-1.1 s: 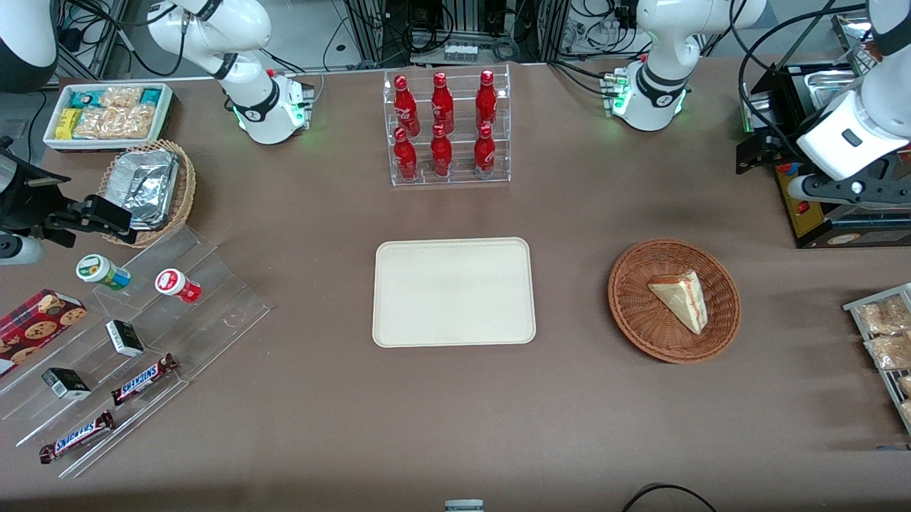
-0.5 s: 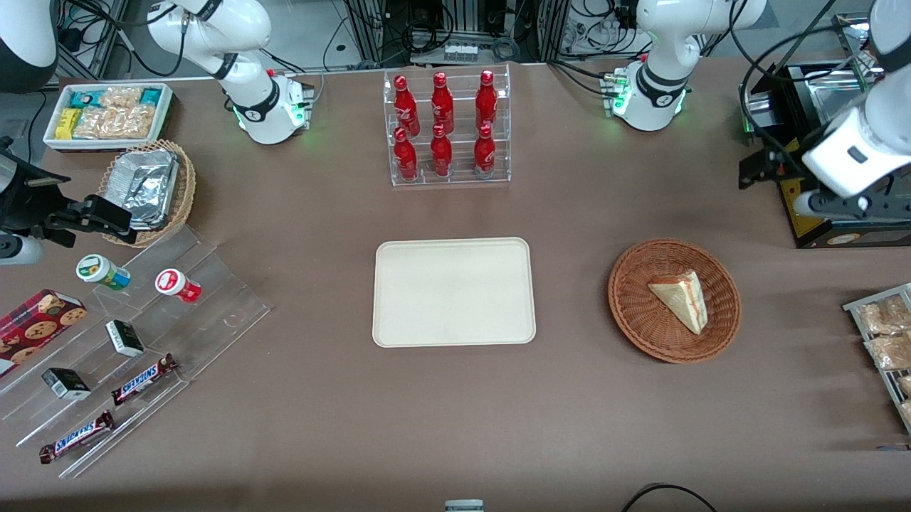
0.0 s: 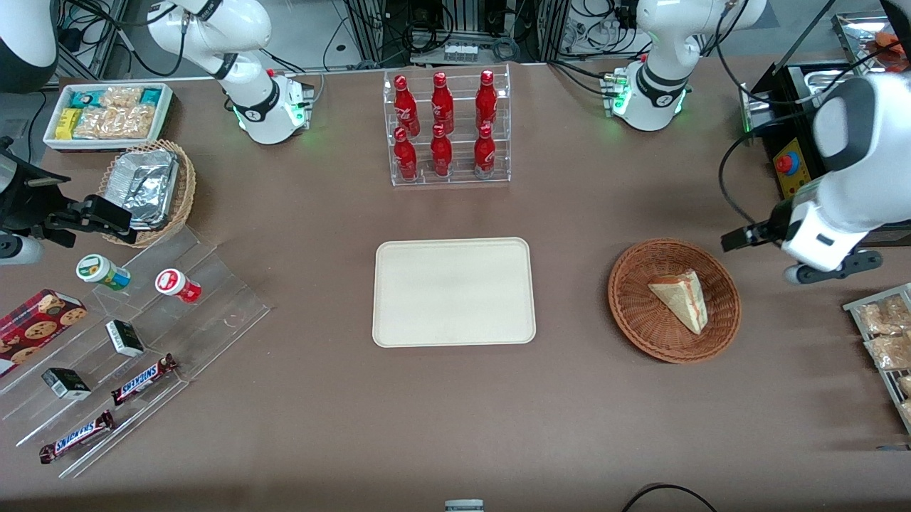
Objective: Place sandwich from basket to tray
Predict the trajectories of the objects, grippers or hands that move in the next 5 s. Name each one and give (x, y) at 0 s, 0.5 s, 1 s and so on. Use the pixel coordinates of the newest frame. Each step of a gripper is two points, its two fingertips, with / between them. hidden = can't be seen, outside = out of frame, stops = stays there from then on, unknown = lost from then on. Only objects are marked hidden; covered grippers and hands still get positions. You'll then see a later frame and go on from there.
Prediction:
triangular sandwich: (683, 299) (683, 299) (683, 299) (683, 299) (685, 295) (647, 282) (575, 269) (480, 287) (446, 294) stops
gripper: (725, 247)/(771, 236) (703, 280)/(735, 259) (682, 300)/(710, 278) (676, 295)/(701, 275) (679, 289)/(687, 282) (675, 257)/(681, 253) (574, 248)/(581, 246) (472, 262)/(478, 261) (446, 276)/(452, 276) (443, 277)/(454, 276) (463, 269)/(504, 259)

